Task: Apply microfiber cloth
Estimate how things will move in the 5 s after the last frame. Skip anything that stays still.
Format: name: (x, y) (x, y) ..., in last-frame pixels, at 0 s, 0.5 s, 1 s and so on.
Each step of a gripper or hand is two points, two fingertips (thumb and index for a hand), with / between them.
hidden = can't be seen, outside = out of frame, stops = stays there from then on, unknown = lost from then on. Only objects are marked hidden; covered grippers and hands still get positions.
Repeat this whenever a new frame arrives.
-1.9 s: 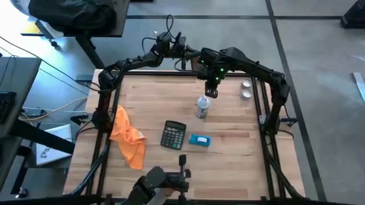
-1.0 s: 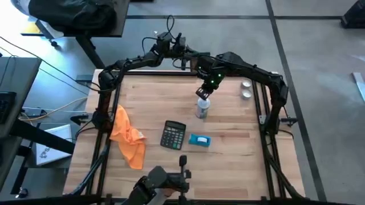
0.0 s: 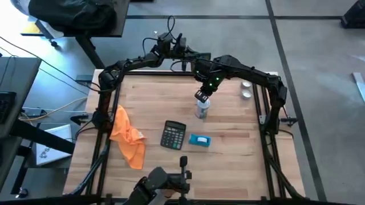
teal tablet: (199, 64) (199, 64) (199, 64) (197, 60) (196, 55) (192, 56) (188, 56) (185, 57) stops
left gripper: (198, 52)/(197, 55) (198, 52)/(197, 55) (198, 52)/(197, 55) (196, 48)/(195, 51) (193, 43)/(193, 46) (188, 44)/(187, 47) (182, 45)/(181, 47) (176, 46)/(176, 48) stops
right gripper: (201, 96)/(205, 98) (201, 97)/(204, 98) (201, 97)/(204, 99) (202, 95)/(206, 97) (205, 91)/(209, 92) (205, 92)/(207, 95) (205, 94)/(206, 98) (205, 95)/(204, 100) (206, 97)/(204, 103) stops

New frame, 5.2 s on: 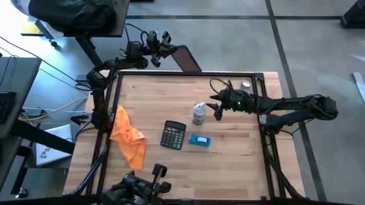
teal tablet: (186, 59) (188, 59) (187, 60) (180, 81) (186, 78) (194, 59) (201, 54) (206, 52) (206, 51) (206, 49) (207, 57)
left gripper: (177, 47)/(177, 50) (180, 48)/(179, 50) (179, 49)/(178, 51) (173, 73)/(171, 74) (179, 71)/(178, 73) (186, 59)/(185, 62) (197, 64)/(196, 66) (204, 67)/(204, 69) (205, 68)/(204, 70) (203, 67)/(202, 74) (188, 48)/(186, 58)
right gripper: (209, 97)/(206, 104) (210, 96)/(206, 104) (210, 97)/(206, 104) (214, 104)/(210, 112) (213, 106)/(210, 112) (215, 96)/(212, 102) (215, 77)/(214, 80) (211, 66)/(213, 68) (206, 65)/(207, 67) (207, 64)/(207, 66) (213, 70)/(214, 71)
human hand: outside outside outside outside outside (167, 181)/(170, 175) (172, 185)/(178, 187) (176, 188)/(182, 194) (178, 188)/(182, 193) (180, 185)/(184, 190) outside

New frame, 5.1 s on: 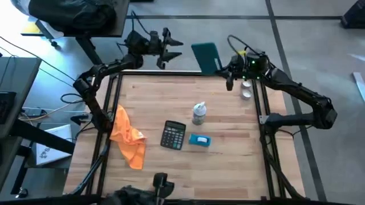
teal tablet: (207, 59) (203, 67) (202, 65) (199, 66) (197, 67) (197, 67) (191, 59) (180, 52) (180, 56) (180, 59) (180, 60)
left gripper: (184, 44)/(182, 54) (185, 47)/(182, 54) (187, 49)/(184, 58) (190, 49)/(187, 59) (192, 51)/(189, 59) (192, 56)/(191, 59) (184, 48)/(184, 51) (174, 42)/(174, 44) (176, 46)/(175, 48) (177, 49)/(177, 51) (178, 49)/(177, 51)
right gripper: (215, 71)/(216, 73) (212, 76)/(212, 78) (209, 74)/(210, 76) (206, 75)/(207, 77) (204, 76)/(205, 77) (204, 76)/(205, 77) (212, 72)/(208, 80) (219, 91)/(215, 100) (216, 106)/(211, 113) (214, 95)/(208, 102) (212, 94)/(206, 100)

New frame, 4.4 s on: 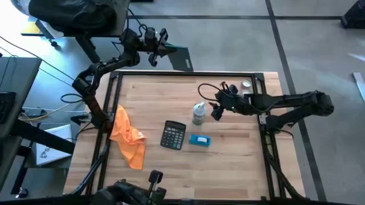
right gripper: (214, 96)/(209, 102) (212, 94)/(207, 101) (210, 92)/(204, 99) (208, 91)/(202, 97) (207, 90)/(201, 97) (208, 88)/(201, 96) (209, 88)/(202, 96) (209, 88)/(202, 96) (208, 90)/(202, 97) stops

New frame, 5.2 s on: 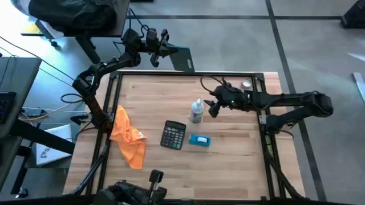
teal tablet: (181, 59) (181, 59) (181, 60) (181, 60) (181, 59) (183, 57) (188, 55) (194, 59) (195, 61) stops
left gripper: (179, 49)/(178, 51) (179, 49)/(178, 51) (179, 50)/(178, 52) (179, 50)/(178, 52) (178, 49)/(178, 51) (180, 48)/(180, 50) (186, 47)/(185, 49) (194, 50)/(194, 52) (195, 52)/(195, 54) stops
right gripper: (209, 93)/(204, 101) (213, 95)/(208, 102) (208, 95)/(202, 102) (207, 94)/(202, 102) (206, 91)/(200, 99) (205, 87)/(200, 95) (201, 84)/(197, 92) (200, 89)/(197, 95) (200, 90)/(197, 95) stops

